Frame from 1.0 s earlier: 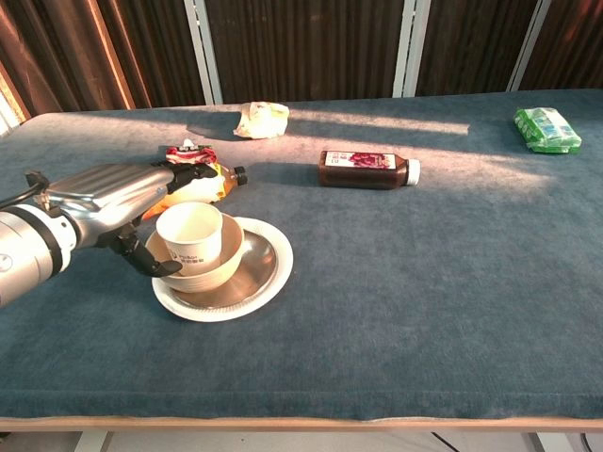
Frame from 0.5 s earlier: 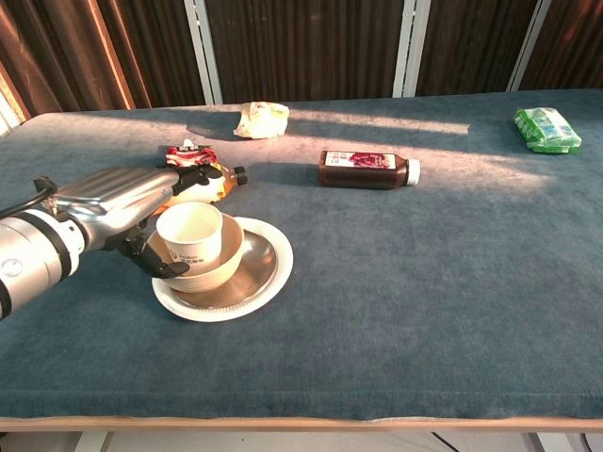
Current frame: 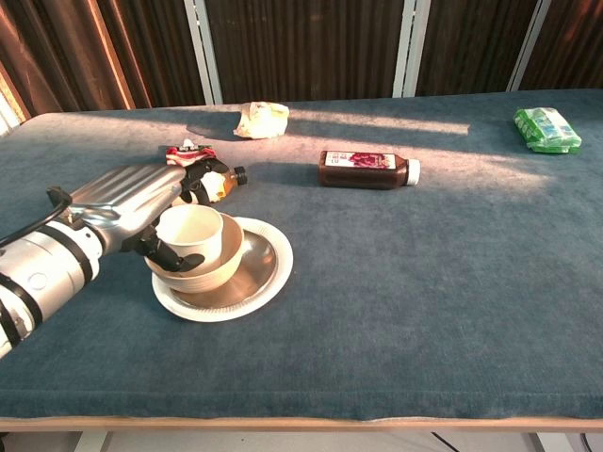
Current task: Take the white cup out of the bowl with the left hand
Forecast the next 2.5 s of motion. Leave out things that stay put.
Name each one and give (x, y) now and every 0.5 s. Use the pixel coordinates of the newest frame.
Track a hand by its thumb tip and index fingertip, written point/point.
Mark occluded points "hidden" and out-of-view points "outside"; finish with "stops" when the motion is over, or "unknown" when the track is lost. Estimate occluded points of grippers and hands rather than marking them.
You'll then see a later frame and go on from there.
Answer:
white paper cup: (192, 241) (170, 224) (78, 220) (26, 253) (24, 284) (15, 298)
left robot hand: (203, 258)/(228, 169) (183, 234)/(204, 147) (80, 226)/(108, 135) (26, 261)/(61, 166) (34, 297)/(71, 199) (14, 311)/(57, 212)

